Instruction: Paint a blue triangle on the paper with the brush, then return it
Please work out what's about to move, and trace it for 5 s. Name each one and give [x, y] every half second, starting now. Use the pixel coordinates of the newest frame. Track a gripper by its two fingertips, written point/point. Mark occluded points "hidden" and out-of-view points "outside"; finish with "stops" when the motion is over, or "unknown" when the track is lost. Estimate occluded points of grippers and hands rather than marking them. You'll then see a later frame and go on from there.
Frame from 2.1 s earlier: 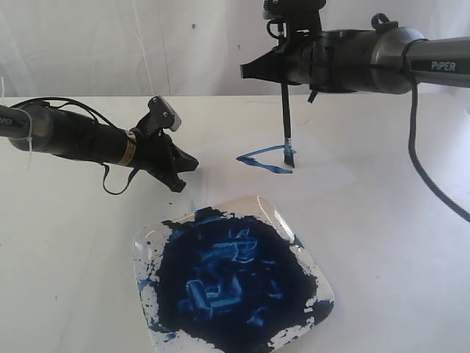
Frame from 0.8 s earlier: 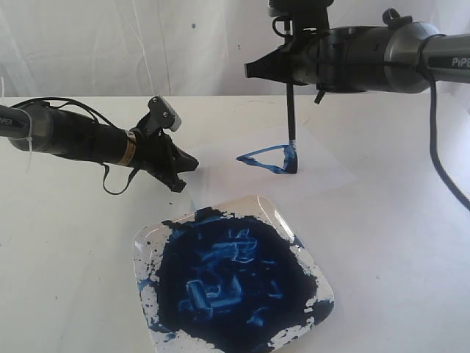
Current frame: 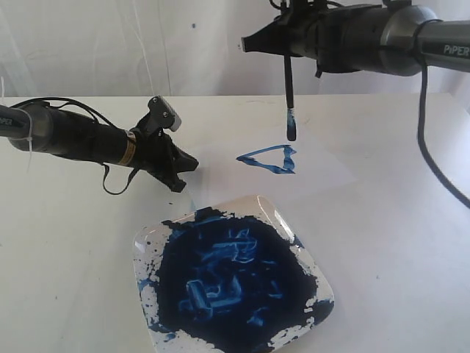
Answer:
black paintbrush: [288, 71] [281, 80] [279, 83] [283, 85] [284, 89] [283, 94] [283, 97] [281, 99] [275, 101] [288, 99] [289, 92]
robot's right gripper: [278, 32]/[285, 30] [270, 43]/[277, 41] [269, 47]/[275, 45] [271, 49]/[278, 47] [273, 54]/[279, 52] [270, 63]/[277, 62] [270, 70]/[277, 68] [269, 73]/[276, 71] [266, 76]/[273, 75] [283, 72]/[290, 71] [288, 76]/[295, 74]

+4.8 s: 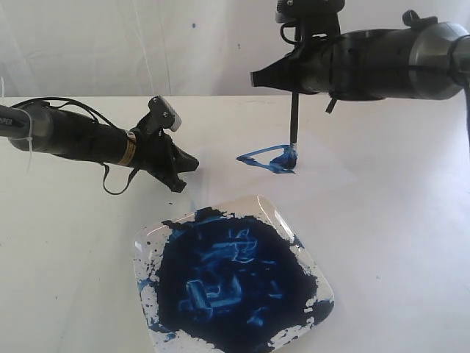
black paintbrush: [295, 98] [280, 83] [264, 68] [239, 103] [261, 112] [261, 196] [258, 229] [265, 240] stops
robot's left gripper: [197, 166]/[198, 167] [197, 166]/[198, 167] [130, 73]/[131, 73] [63, 59]/[65, 60] [57, 116]/[59, 117] stops
robot's right gripper: [289, 72]/[296, 71] [295, 43]/[303, 42] [266, 13]/[274, 13] [239, 55]/[247, 57] [259, 82]/[266, 85] [283, 144]/[288, 150] [282, 187]/[286, 193] [290, 205]/[294, 212] [289, 189]/[305, 217] [298, 214]/[310, 234] [310, 148]/[311, 148]

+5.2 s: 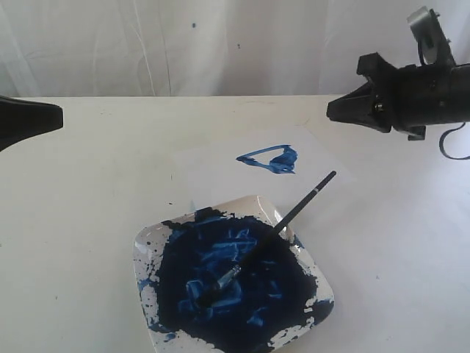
robot's right gripper: [325, 113]/[325, 114] [325, 116]/[325, 116] outside outside outside outside outside outside outside outside outside

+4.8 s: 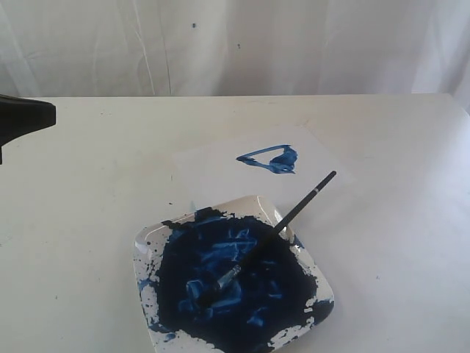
robot's left gripper: [50, 114]/[52, 114] [50, 114]/[52, 114] outside outside outside outside outside outside stops

